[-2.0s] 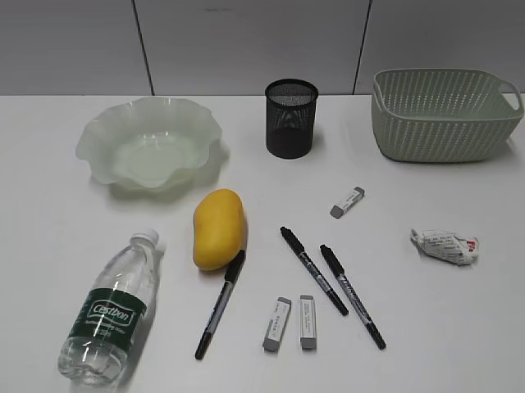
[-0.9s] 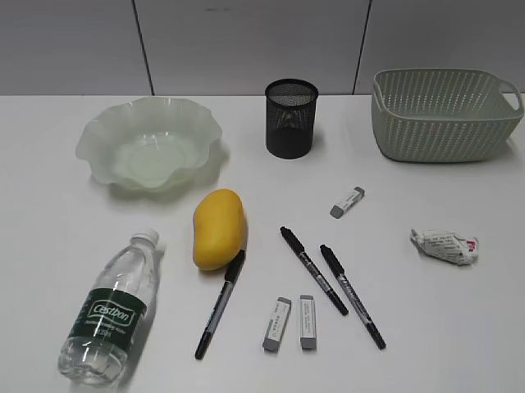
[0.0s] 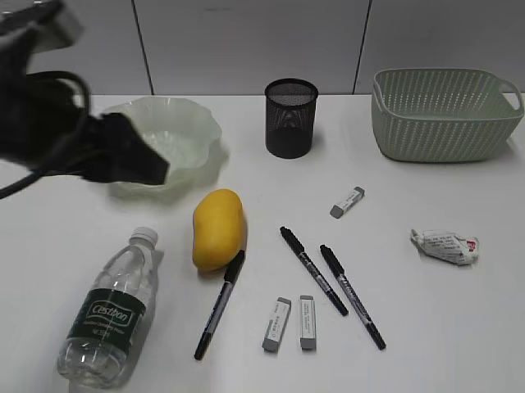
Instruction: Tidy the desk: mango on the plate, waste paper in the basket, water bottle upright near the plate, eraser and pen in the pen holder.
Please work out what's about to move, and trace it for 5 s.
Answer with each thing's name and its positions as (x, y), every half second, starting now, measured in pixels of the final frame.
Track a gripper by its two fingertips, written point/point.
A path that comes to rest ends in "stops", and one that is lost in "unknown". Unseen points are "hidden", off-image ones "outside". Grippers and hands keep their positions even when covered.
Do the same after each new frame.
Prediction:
yellow mango: (218, 229) (218, 229) (218, 229) (212, 231) (225, 130) (162, 111) (165, 144) (168, 148) stops
robot's left gripper: (115, 171)/(153, 173) (193, 195)/(243, 201) (197, 202)/(247, 212) (189, 221)/(237, 232) (204, 135)/(251, 143) (137, 100)/(178, 98) (144, 137)/(182, 138) (123, 105)/(168, 110) outside/(42, 95) outside outside

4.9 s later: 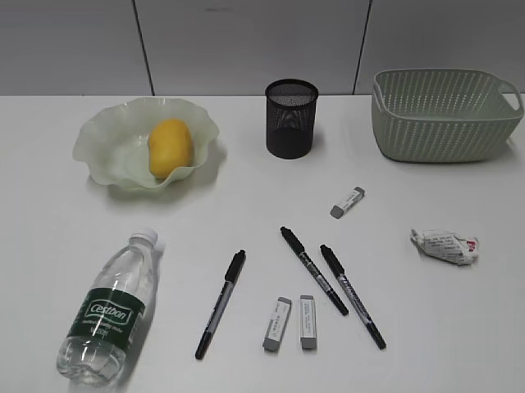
crumpled waste paper: (445, 246) (445, 246) (445, 246) (458, 259) (448, 57) hidden hidden hidden hidden hidden hidden
robot's left gripper: outside outside outside outside outside outside outside outside outside (41, 241)/(88, 250) (106, 261)/(157, 271)
robot's right gripper: outside outside (451, 241)/(482, 227) (437, 246)/(442, 242) (435, 38)/(439, 36) (409, 76)/(446, 66) (491, 143)/outside outside outside stops

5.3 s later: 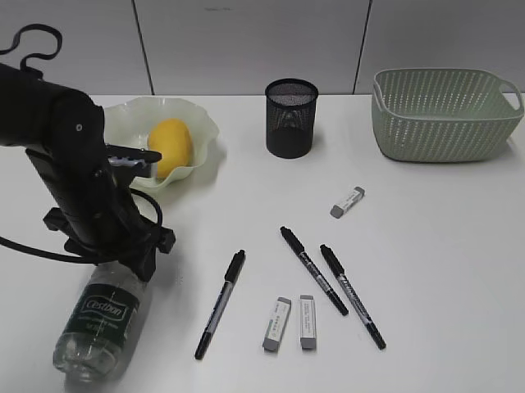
water bottle with green label: (106, 305) (104, 238) (97, 203) (105, 197) stops
robot's left gripper: (114, 267)/(145, 274) (82, 190)/(112, 200) (77, 164)/(106, 173) (79, 165)/(111, 176) (65, 131)/(112, 148) outside outside stops
robot's right gripper: outside outside outside outside outside outside outside outside (457, 237)/(493, 230) (336, 259)/(362, 249) (332, 256)/(356, 247)

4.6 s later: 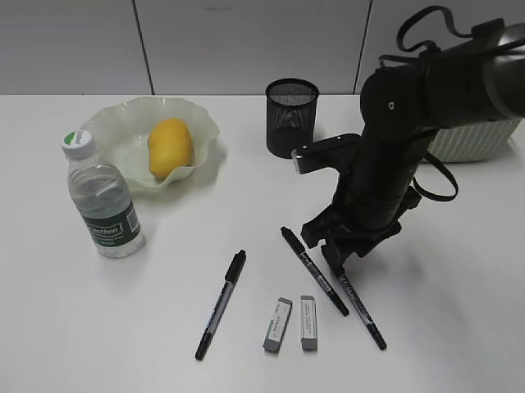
black marker pen: (352, 296) (352, 296) (356, 294) (334, 189) (298, 56) (292, 43) (292, 92) (297, 110) stops
robot's right gripper: (334, 260)/(357, 251) (331, 255)/(354, 246) (336, 266)/(347, 261) (331, 212)/(340, 208) outside (289, 18)/(298, 16) (284, 57)/(298, 54) (271, 43)/(303, 34) (455, 153)/(487, 138) outside outside

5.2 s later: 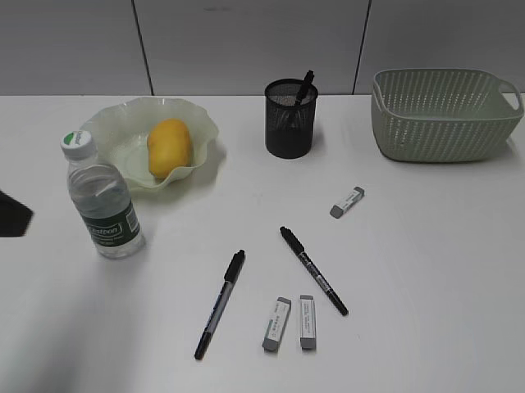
black marker pen: (221, 304) (221, 304) (220, 304) (220, 292) (223, 268) (290, 86) (294, 50) (291, 78) (292, 100) (293, 107) (293, 107)
robot's left gripper: outside/(16, 222) (166, 236)/(195, 249) (209, 257)/(235, 271) (219, 263)/(240, 274) (237, 248)/(244, 252) (305, 41)/(313, 43) (293, 14)/(300, 15) (292, 48)/(299, 50) (283, 45)/(305, 51) (214, 30)/(236, 37) outside

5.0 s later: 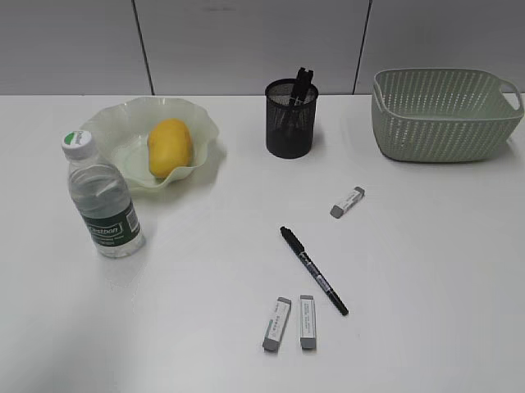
black marker pen: (314, 271) (314, 271) (314, 271) (314, 271) (314, 271) (314, 271) (325, 254) (335, 108) (322, 51) (302, 68) (297, 100)
robot's right gripper: outside outside outside outside (329, 234)/(352, 224) (290, 246)/(312, 236) (296, 237)/(304, 232) (302, 11)/(312, 7) outside (302, 32)/(310, 31) (291, 59)/(316, 55)

